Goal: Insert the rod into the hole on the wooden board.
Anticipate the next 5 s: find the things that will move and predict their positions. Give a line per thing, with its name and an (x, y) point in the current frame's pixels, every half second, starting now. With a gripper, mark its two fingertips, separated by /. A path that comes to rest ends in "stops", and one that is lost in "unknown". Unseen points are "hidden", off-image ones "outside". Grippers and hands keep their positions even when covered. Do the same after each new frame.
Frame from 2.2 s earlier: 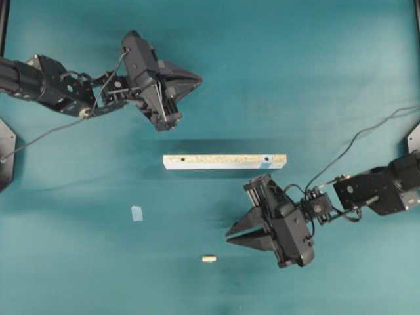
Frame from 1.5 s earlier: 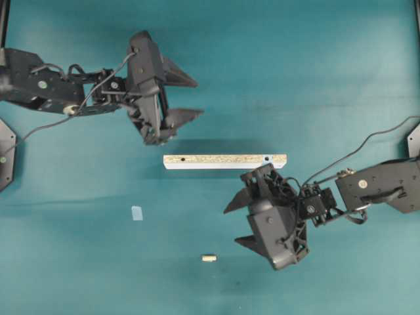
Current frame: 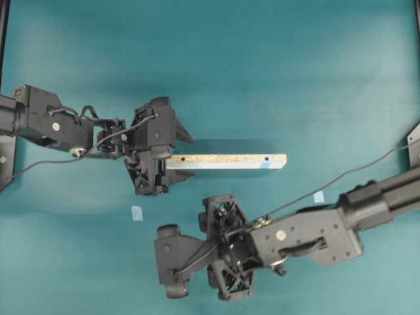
robot's right gripper: (200, 272)/(198, 233) (191, 279)/(190, 242) (192, 276)/(192, 245) (191, 276)/(191, 246) (191, 273)/(191, 247) (189, 270)/(190, 251) (190, 271)/(191, 253) (191, 271)/(192, 254) (192, 267)/(193, 256) stops

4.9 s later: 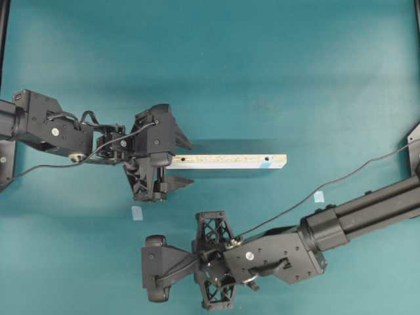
small wooden rod: hidden hidden hidden hidden (211, 185) (221, 168) (230, 156) (235, 157) (244, 157) (250, 156) (258, 156)
robot's left gripper: (188, 143)/(190, 184) (188, 144)/(189, 185) (186, 144)/(187, 185) (184, 144)/(185, 185) (185, 139)/(187, 179) (189, 136)/(192, 173) (191, 142)/(192, 171) (191, 147)/(192, 171) (191, 154)/(191, 167) stops
robot's right gripper: (193, 264)/(193, 258) (194, 263)/(194, 258) (177, 237)/(177, 231) (190, 206)/(190, 200) (205, 192)/(205, 187) (217, 174)/(217, 168) (227, 153)/(227, 147) (230, 155)/(231, 149) (242, 160)/(242, 154) (250, 158)/(250, 153) (258, 156)/(258, 151)

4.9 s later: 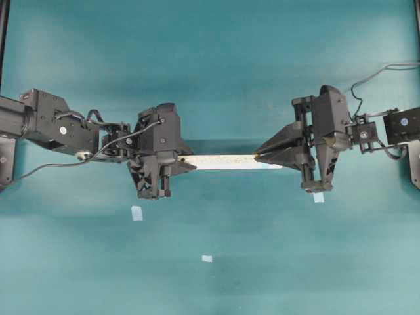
small wooden rod: (257, 156) (258, 156) (260, 156) (259, 156) (259, 156) (259, 156) (260, 156) (267, 156) (265, 155) (262, 155) (260, 156)
robot's right gripper: (257, 158)/(257, 153) (262, 156)/(262, 151) (261, 158)/(261, 154) (260, 159)/(260, 154) (259, 159)/(259, 154) (260, 159)/(259, 154) (260, 159)/(260, 154) (270, 159)/(270, 155) (271, 159)/(270, 154) (262, 157)/(261, 152) (261, 159)/(261, 155)

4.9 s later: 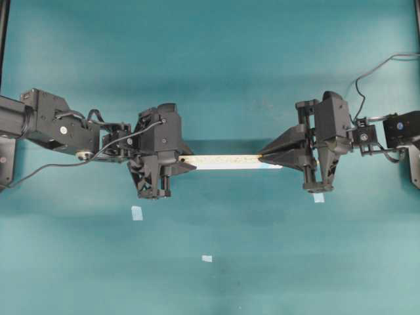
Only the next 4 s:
robot's right gripper: (261, 159)/(261, 154) (261, 160)/(261, 155) (266, 161)/(266, 156) (271, 162)/(270, 157) (271, 165)/(271, 160) (272, 164)/(271, 160) (269, 163)/(269, 159) (275, 168)/(275, 136) unknown

